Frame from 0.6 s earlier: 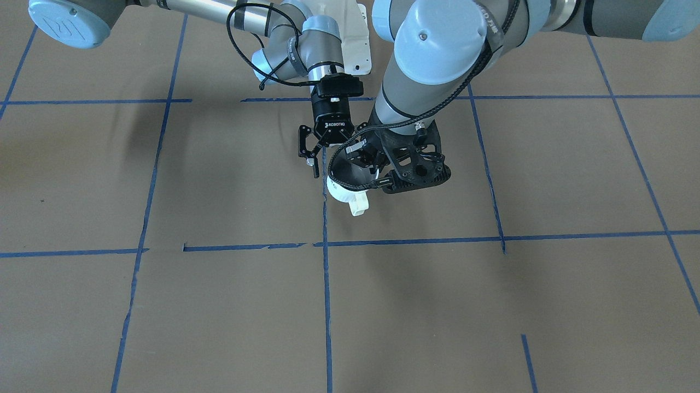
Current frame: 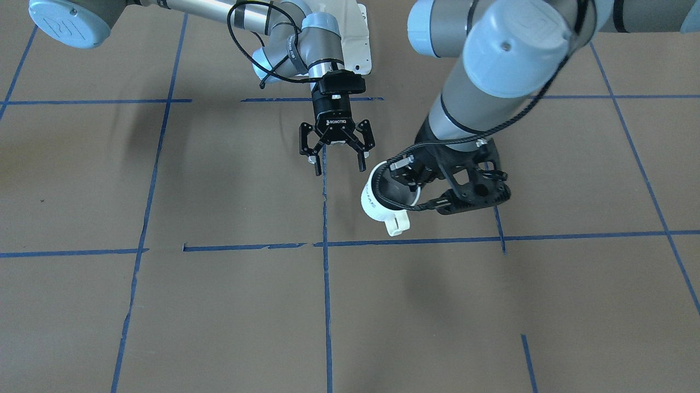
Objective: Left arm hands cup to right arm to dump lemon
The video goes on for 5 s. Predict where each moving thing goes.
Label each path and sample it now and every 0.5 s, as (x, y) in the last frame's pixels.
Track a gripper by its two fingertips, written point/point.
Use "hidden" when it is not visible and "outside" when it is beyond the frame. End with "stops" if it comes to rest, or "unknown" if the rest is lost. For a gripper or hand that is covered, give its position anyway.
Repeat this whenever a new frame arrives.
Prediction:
white mug: (389, 195) (471, 189) (552, 182) (569, 180) (567, 181) stops
robot's left gripper: (415, 187)/(413, 187) (521, 209)/(518, 209) (595, 186)/(592, 186) (618, 163)/(615, 162) (594, 167)/(592, 167) (587, 174)/(585, 174) (603, 171)/(577, 169) outside/(657, 155) outside outside outside
robot's right gripper: (362, 171)/(321, 175) (367, 174)/(324, 181) (339, 216)/(294, 227) (278, 253)/(230, 265) (175, 252)/(123, 267) (126, 244)/(72, 259) (84, 244)/(26, 262) outside outside outside outside

